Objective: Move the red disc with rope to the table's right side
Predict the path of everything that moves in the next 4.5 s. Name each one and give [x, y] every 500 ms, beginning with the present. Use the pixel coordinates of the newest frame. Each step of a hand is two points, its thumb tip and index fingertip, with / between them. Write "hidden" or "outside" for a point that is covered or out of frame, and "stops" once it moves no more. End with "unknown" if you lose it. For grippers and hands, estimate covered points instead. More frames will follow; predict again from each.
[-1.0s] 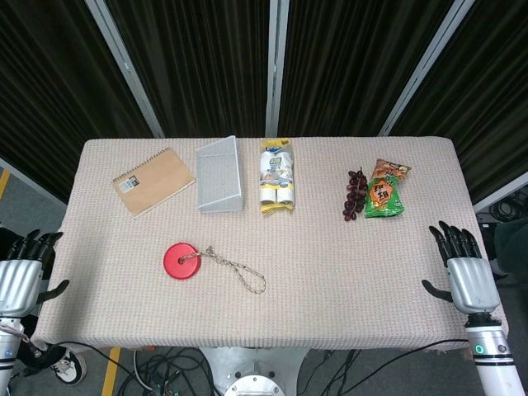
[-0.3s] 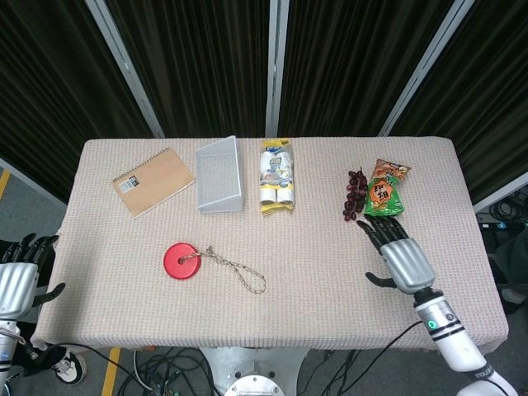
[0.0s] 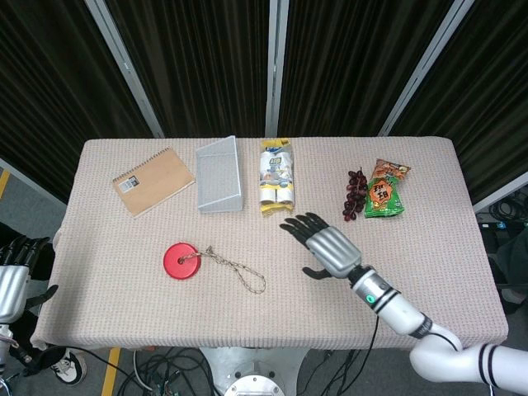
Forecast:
red disc with rope: [190, 262] [190, 262] [190, 262] [190, 262] [190, 262] [198, 262] [233, 258] [331, 256] [370, 260] [393, 260]
left robot hand: [58, 285]/[50, 238] [44, 290]/[35, 241] [38, 290]/[27, 241] [37, 291]/[24, 242] [37, 291]/[24, 243] [39, 292]/[28, 243] [47, 290]/[36, 241] [60, 289]/[54, 241] [65, 288]/[59, 240] [66, 289]/[61, 242]
right robot hand: [302, 269]/[280, 225] [245, 257]/[223, 221] [219, 263]/[196, 229] [216, 269]/[193, 237] [216, 267]/[196, 243] [228, 252]/[222, 254] [273, 238]/[268, 243] [370, 234]/[363, 239] [432, 240]/[422, 244] [419, 239]/[409, 244]

